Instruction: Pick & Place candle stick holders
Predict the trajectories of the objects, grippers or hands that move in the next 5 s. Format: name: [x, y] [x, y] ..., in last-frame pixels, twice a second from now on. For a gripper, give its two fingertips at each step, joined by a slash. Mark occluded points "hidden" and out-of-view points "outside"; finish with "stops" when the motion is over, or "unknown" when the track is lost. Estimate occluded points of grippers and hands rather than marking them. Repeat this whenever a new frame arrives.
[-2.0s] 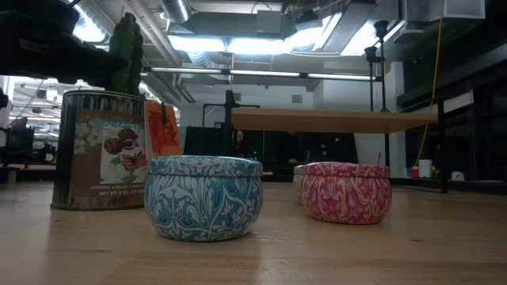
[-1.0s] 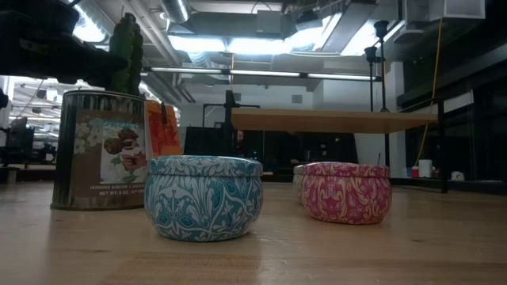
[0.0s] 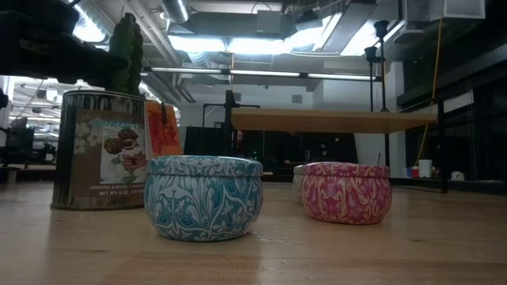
black candlestick holder: hidden hidden hidden hidden hidden [439, 89] [366, 71] [288, 51] [286, 54] [294, 57] [323, 51]
robot's right gripper: outside outside outside outside outside outside [334, 18]/[334, 20] [291, 5]/[292, 8] [292, 23]/[294, 24] [297, 32]/[299, 32] [326, 24]/[329, 25]

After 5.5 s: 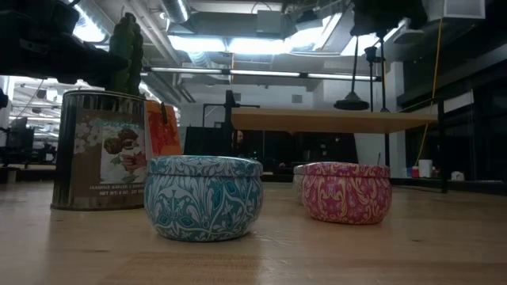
robot's right gripper: [354, 35]/[356, 35] [355, 47]/[357, 48] [348, 45]/[353, 47] [342, 44]/[349, 47] [337, 42]/[351, 46] [344, 53]/[359, 57] [350, 59]/[367, 68] [337, 58]/[355, 71] [329, 55]/[345, 72] [333, 59]/[341, 68] [330, 57]/[331, 58]

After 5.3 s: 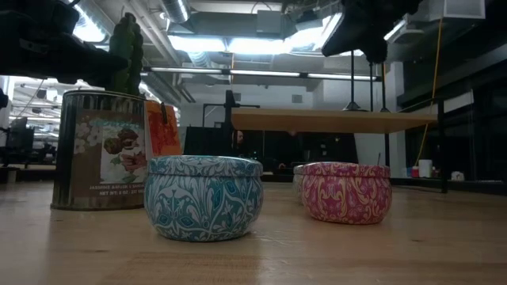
robot's right gripper: [323, 55]/[323, 55] [323, 58]/[323, 58] [351, 94]/[351, 94] [349, 104]/[350, 104] [345, 114]/[345, 114] [349, 115]/[350, 115] [351, 117]/[351, 117] [353, 112]/[354, 112] [354, 113]/[354, 113] [356, 115]/[357, 115] [358, 115]/[358, 115]

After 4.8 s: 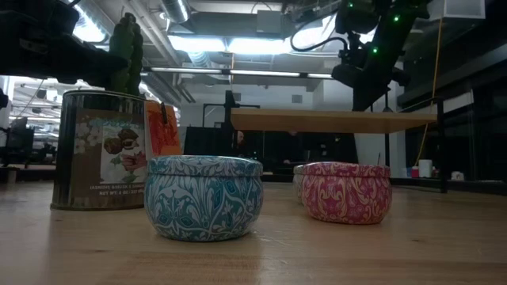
robot's right gripper: [358, 115]/[358, 115] [355, 115]/[356, 115] [360, 108]/[360, 108] [370, 105]/[371, 105] [364, 109]/[365, 109] [364, 114]/[365, 114] [355, 120]/[356, 120] [359, 118]/[359, 118] [350, 106]/[350, 106] [348, 91]/[348, 92] [359, 73]/[359, 74]

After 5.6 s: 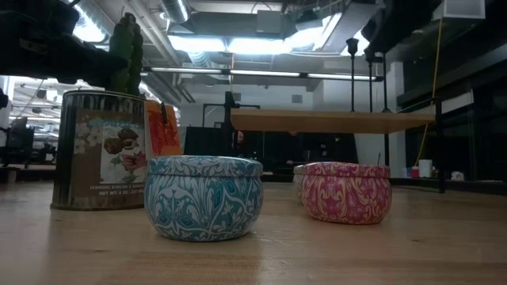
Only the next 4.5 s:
robot's right gripper: [369, 53]/[368, 54] [426, 64]/[424, 64] [461, 31]/[459, 32] [481, 28]/[479, 29] [462, 42]/[460, 43] [441, 52]/[440, 52] [436, 61]/[434, 62] [447, 57]/[445, 58] [420, 68]/[419, 68] [419, 68]/[418, 69]

